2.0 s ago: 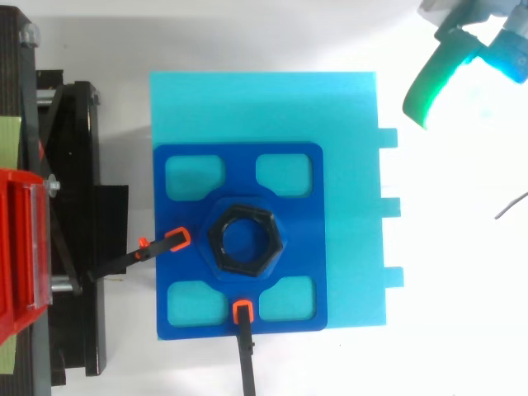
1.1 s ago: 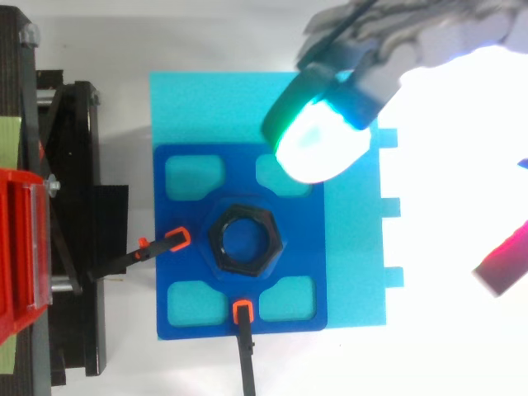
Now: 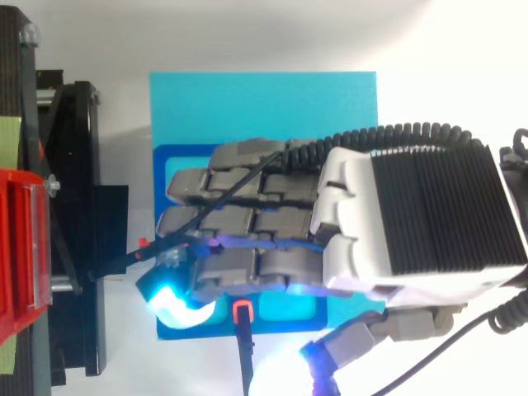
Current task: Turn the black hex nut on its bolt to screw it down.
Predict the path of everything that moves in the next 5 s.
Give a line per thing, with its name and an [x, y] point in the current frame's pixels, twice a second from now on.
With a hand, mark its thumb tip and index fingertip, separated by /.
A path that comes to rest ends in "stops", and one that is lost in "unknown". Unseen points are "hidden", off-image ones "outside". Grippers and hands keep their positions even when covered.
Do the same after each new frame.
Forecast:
five-fingered robot hand: [272, 388]/[183, 314] [259, 394]/[176, 353] [245, 394]/[162, 352] [236, 394]/[157, 353] [229, 394]/[151, 348] [232, 378]/[165, 320] [236, 360]/[178, 301] [239, 350]/[189, 290] [242, 342]/[197, 282] [247, 314]/[196, 254] [253, 290]/[204, 223]

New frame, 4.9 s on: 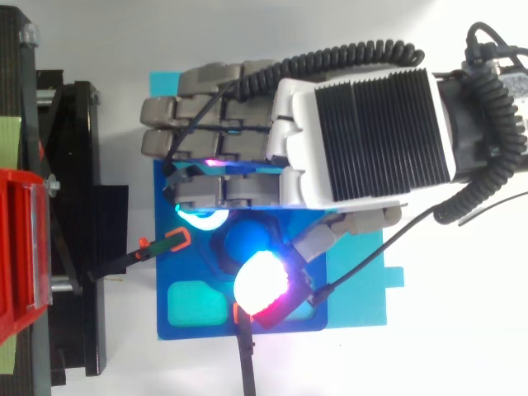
five-fingered robot hand: [254, 282]/[206, 216] [249, 319]/[195, 249] [244, 356]/[184, 282] [242, 377]/[180, 301] [244, 376]/[188, 302] [246, 370]/[193, 297] [248, 350]/[194, 278] [251, 325]/[197, 254] [254, 297]/[202, 228] [253, 296]/[200, 227] [245, 334]/[189, 261]

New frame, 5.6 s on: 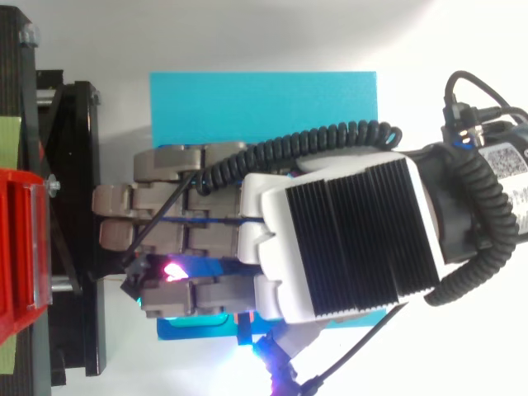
five-fingered robot hand: [236, 379]/[175, 303] [235, 385]/[182, 307] [237, 394]/[182, 316] [240, 387]/[187, 310] [243, 376]/[189, 302] [248, 363]/[193, 294] [253, 342]/[198, 274] [263, 306]/[207, 239] [274, 266]/[218, 201] [279, 254]/[217, 189] [276, 283]/[202, 216]

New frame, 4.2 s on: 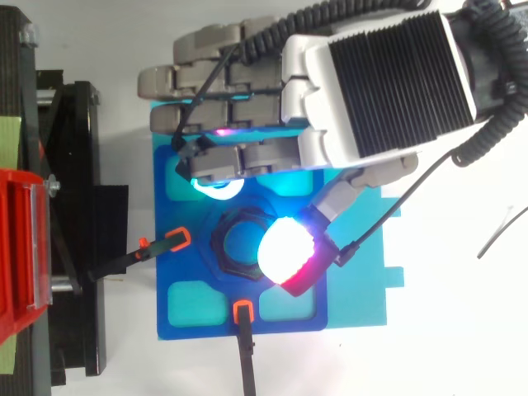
five-fingered robot hand: [278, 250]/[222, 186] [279, 256]/[214, 191] [268, 330]/[185, 262] [262, 380]/[176, 311] [266, 366]/[188, 300] [270, 340]/[199, 279] [280, 306]/[210, 248] [292, 266]/[222, 210] [304, 240]/[239, 182] [292, 271]/[212, 212] [263, 306]/[186, 251]

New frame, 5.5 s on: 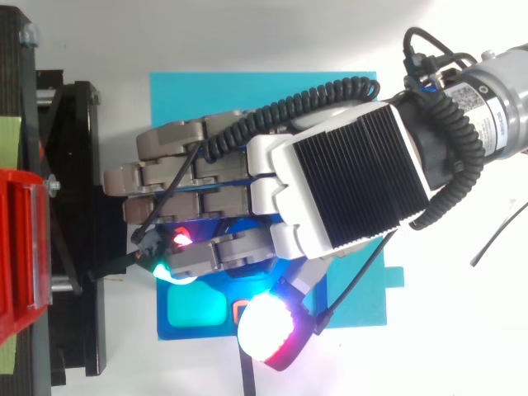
five-fingered robot hand: [258, 327]/[182, 271] [259, 349]/[184, 292] [261, 333]/[192, 277] [264, 307]/[198, 252] [271, 280]/[203, 227] [278, 279]/[207, 226] [267, 318]/[191, 263] [255, 358]/[176, 299] [244, 365]/[179, 313] [243, 370]/[191, 314] [246, 356]/[197, 299]

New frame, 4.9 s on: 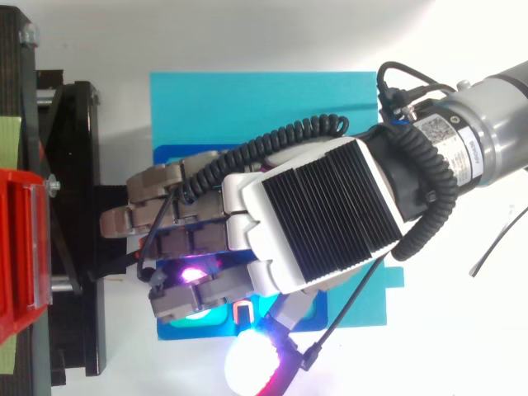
five-fingered robot hand: [245, 362]/[196, 304] [250, 332]/[197, 276] [267, 280]/[203, 230] [270, 286]/[193, 235] [268, 304]/[179, 251] [253, 358]/[162, 304] [254, 366]/[185, 320] [257, 351]/[192, 302] [268, 306]/[203, 256] [284, 253]/[215, 205] [287, 264]/[207, 217]

